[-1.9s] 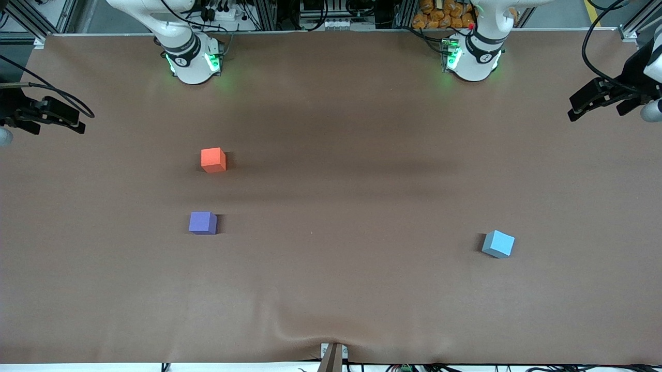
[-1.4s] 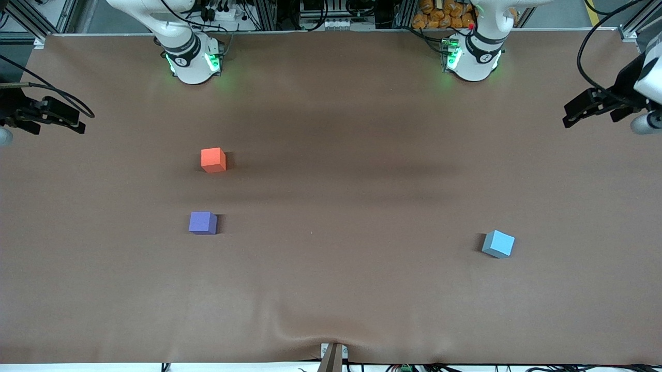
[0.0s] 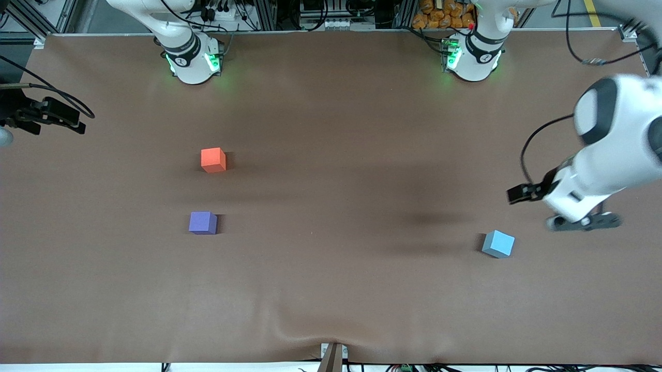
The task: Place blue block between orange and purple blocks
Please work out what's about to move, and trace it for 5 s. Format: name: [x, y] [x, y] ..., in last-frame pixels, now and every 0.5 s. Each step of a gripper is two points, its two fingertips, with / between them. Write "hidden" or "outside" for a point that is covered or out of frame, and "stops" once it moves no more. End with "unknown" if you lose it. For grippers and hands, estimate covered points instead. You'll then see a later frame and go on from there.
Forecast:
blue block: [499, 244] [499, 244] [499, 244] [499, 244] [499, 244] [499, 244] [498, 244] [496, 245] [472, 243] [431, 239] [380, 224]
robot's left gripper: [512, 201]/[549, 198] [498, 219]/[530, 221] [503, 224]/[535, 232] [501, 226]/[531, 234] [499, 228]/[529, 237] [492, 232]/[521, 241] [490, 234]/[519, 243] [489, 241]/[507, 247] [470, 245]/[487, 251] [425, 235]/[442, 239] [374, 219]/[391, 220]

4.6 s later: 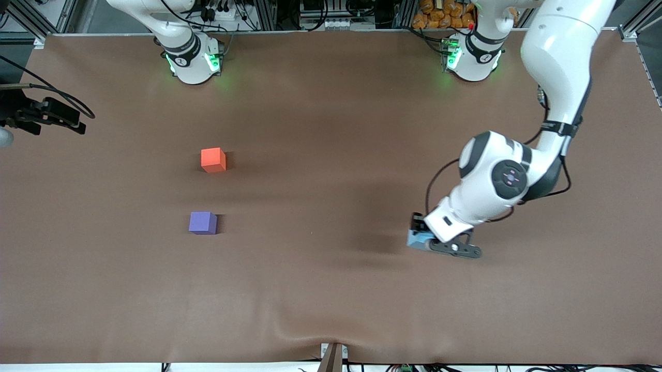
blue block: [422, 238] [372, 221] [349, 214] hidden hidden hidden [306, 191] stops
robot's left gripper: [413, 232]/[431, 235] [365, 216]/[383, 216] [329, 204]/[346, 202] [306, 192]/[322, 190] [296, 188]/[311, 188] [286, 191]/[314, 191] [366, 199]/[403, 192] [484, 196]/[525, 185] [551, 189]/[594, 178] [587, 167]/[632, 159] [590, 146]/[634, 140]
robot's right gripper: [41, 131]/[83, 130] [42, 131]/[83, 130] [47, 132]/[88, 130] [91, 143]/[131, 143] [136, 169]/[173, 169] [166, 176]/[202, 175] [199, 183]/[233, 179] [267, 187]/[297, 181] [280, 195]/[308, 192] [289, 195]/[316, 193] [292, 193]/[317, 192]

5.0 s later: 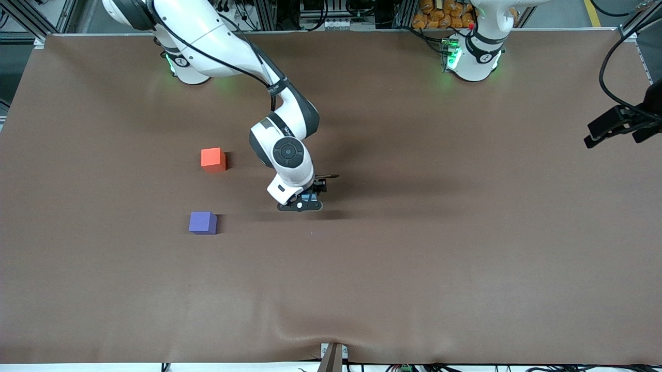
blue block: [306, 191] [300, 195] [257, 198] [200, 193] [205, 188] [209, 188] stops
robot's left gripper: [588, 145]/[633, 139] [584, 141]/[627, 135] [577, 145]/[621, 140] [559, 142]/[604, 140] stops
robot's right gripper: [293, 193]/[317, 192] [292, 196]/[308, 196] [246, 197]/[265, 199] [184, 193]/[202, 193] [196, 188]/[211, 189] [199, 188]/[214, 188] [202, 191]/[217, 191] [193, 191]/[220, 191] [159, 192]/[189, 194] [96, 173]/[130, 172] [58, 145]/[98, 143]

